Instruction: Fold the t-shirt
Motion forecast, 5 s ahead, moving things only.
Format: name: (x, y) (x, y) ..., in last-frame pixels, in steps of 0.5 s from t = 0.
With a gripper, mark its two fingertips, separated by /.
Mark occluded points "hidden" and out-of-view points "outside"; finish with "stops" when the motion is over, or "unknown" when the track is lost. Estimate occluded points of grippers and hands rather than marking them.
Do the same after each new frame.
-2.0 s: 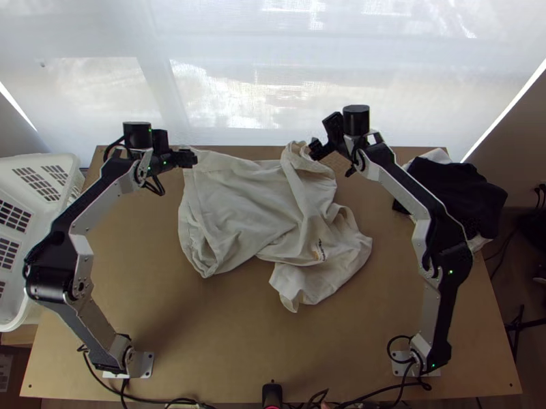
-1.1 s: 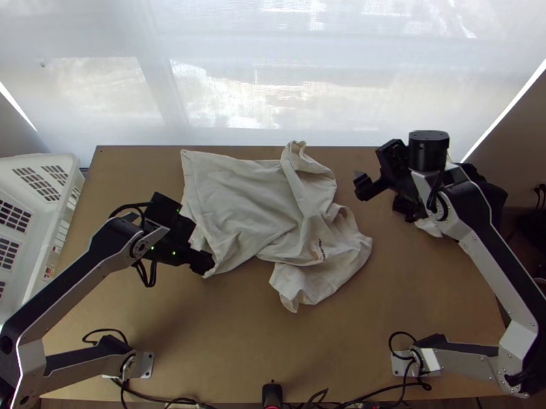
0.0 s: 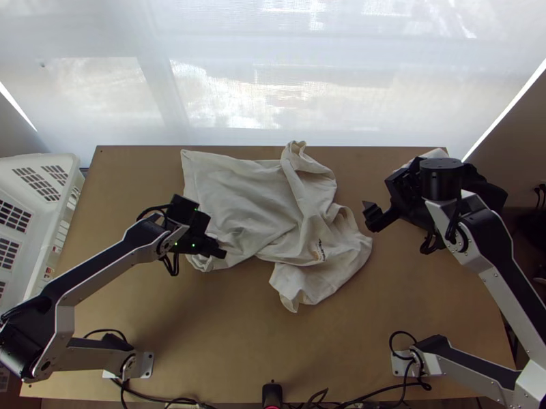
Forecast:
robot's left gripper: (217, 249)/(217, 249) (183, 208)/(183, 208) (164, 208)/(178, 208) (156, 236)/(177, 236) (165, 246)/(184, 247) (178, 246)/(185, 247) (186, 240)/(186, 240) (184, 237)/(184, 237) (181, 233)/(181, 233) (177, 227)/(177, 227) (168, 214)/(168, 214)
robot's right gripper: (359, 202)/(390, 180) (327, 219)/(351, 191) (305, 225)/(325, 195) (306, 223)/(326, 194) (307, 223)/(328, 194) (304, 232)/(323, 201) (295, 272)/(306, 237) (281, 308)/(283, 273) (291, 308)/(291, 281) (312, 266)/(312, 265) (330, 235)/(330, 235)

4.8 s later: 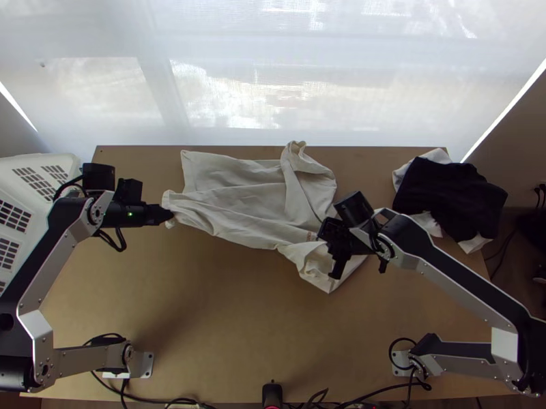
white t-shirt: (271, 215) (267, 220) (263, 226) (259, 232) (257, 240) (256, 245) stops
robot's left gripper: (173, 218)/(173, 218) (153, 217)/(153, 217) (135, 238)/(135, 238) (126, 256)/(126, 256) (145, 266)/(145, 266) (146, 266)/(153, 267) (132, 221)/(151, 220) (163, 182)/(183, 180) (174, 188)/(193, 187) (171, 192)/(192, 192) (174, 196)/(194, 196)
robot's right gripper: (324, 246)/(324, 246) (338, 236)/(338, 235) (335, 275)/(335, 275) (330, 307)/(330, 307) (311, 330)/(311, 330) (303, 355)/(297, 319) (302, 307)/(306, 268) (312, 254)/(326, 221) (321, 231)/(338, 202) (327, 229)/(345, 201) (328, 229)/(346, 201)

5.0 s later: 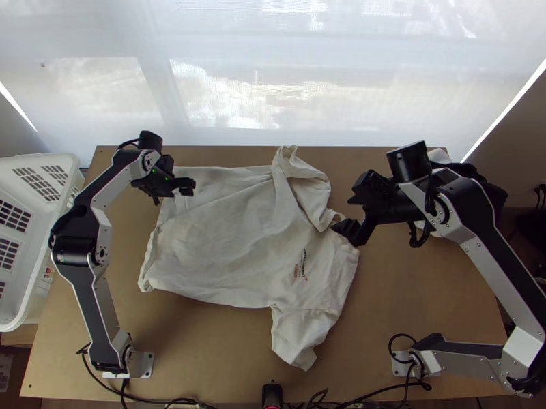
robot's left gripper: (174, 196)/(194, 196) (181, 194)/(194, 194) (186, 190)/(186, 190) (180, 170)/(180, 170) (179, 166)/(179, 166) (180, 167)/(180, 167) (178, 165)/(178, 165) (172, 160)/(172, 160) stops
robot's right gripper: (328, 229)/(346, 201) (328, 228)/(347, 200) (330, 225)/(349, 197) (313, 198)/(333, 173) (296, 185)/(312, 164) (285, 181)/(298, 164) (294, 172)/(295, 172) (305, 155)/(306, 155) (297, 176)/(305, 167) (302, 170)/(312, 160) (312, 160)/(312, 160)

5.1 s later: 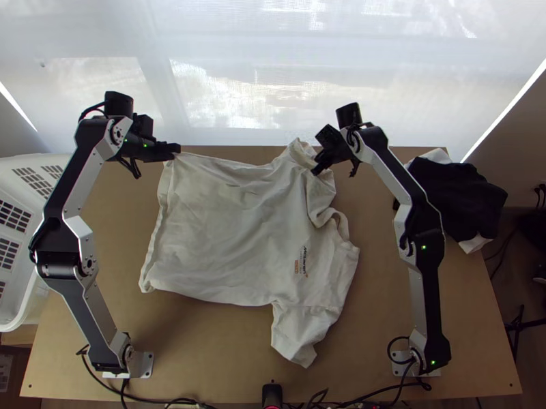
white t-shirt: (253, 239) (253, 233) (253, 228) (253, 224) (252, 226) (253, 228) (253, 231) (253, 231) (253, 231) (253, 233) (254, 236)
robot's left gripper: (174, 158)/(174, 158) (166, 153)/(166, 153) (160, 144)/(160, 144) (155, 137)/(155, 137) (154, 140)/(154, 140) (165, 143)/(165, 143) (172, 146)/(172, 146) (181, 151)/(181, 151) (177, 146)/(177, 146) (172, 159)/(172, 159) (164, 166)/(164, 166)
robot's right gripper: (314, 158)/(314, 158) (336, 131)/(337, 130) (348, 112)/(348, 112) (341, 99)/(342, 98) (333, 106)/(333, 105) (329, 110)/(329, 110) (329, 114)/(329, 114) (326, 123)/(326, 123) (328, 116)/(328, 116) (330, 137)/(330, 136) (337, 153)/(337, 153)

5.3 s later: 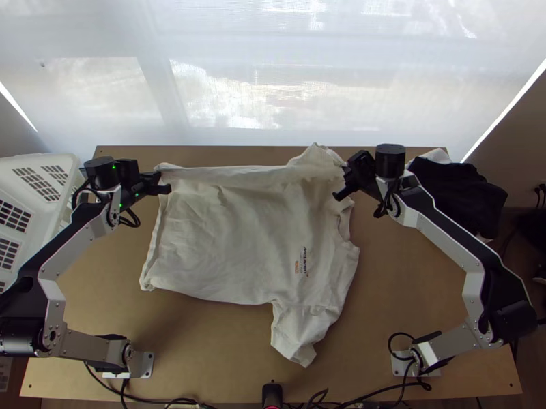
robot's left gripper: (162, 174)/(162, 174) (163, 182)/(163, 182) (164, 191)/(164, 191) (165, 200)/(165, 200) (166, 207)/(166, 207) (162, 212)/(162, 212) (160, 215)/(174, 217) (151, 235)/(169, 238) (133, 272)/(152, 274) (136, 285)/(152, 286) (147, 288)/(154, 288)
robot's right gripper: (340, 164)/(341, 164) (334, 193)/(334, 193) (335, 214)/(335, 214) (338, 226)/(338, 226) (333, 239)/(333, 238) (335, 246)/(336, 246) (325, 256)/(343, 235) (326, 236)/(348, 213) (331, 229)/(354, 206) (336, 231)/(360, 207) (338, 241)/(361, 215)

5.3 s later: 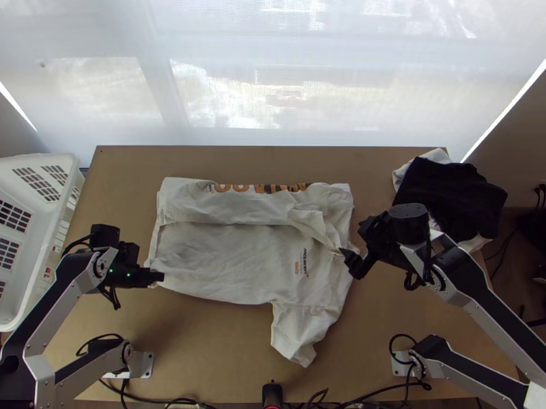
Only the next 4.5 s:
white t-shirt: (256, 250) (256, 249) (257, 249) (257, 249) (257, 248) (257, 245) (259, 238) (259, 230) (258, 223) (258, 220)
robot's left gripper: (153, 283)/(153, 283) (154, 272)/(155, 272) (157, 269)/(157, 269) (157, 263)/(157, 263) (157, 260)/(157, 260) (155, 255)/(155, 255) (152, 244)/(153, 244) (149, 236)/(149, 236) (149, 224)/(149, 224) (147, 207)/(147, 207)
robot's right gripper: (336, 248)/(358, 221) (330, 304)/(342, 269) (318, 352)/(315, 312) (305, 365)/(298, 328) (297, 357)/(296, 348) (295, 333)/(295, 332) (309, 281)/(309, 280) (324, 244)/(325, 243) (331, 206)/(331, 206) (334, 180)/(334, 179)

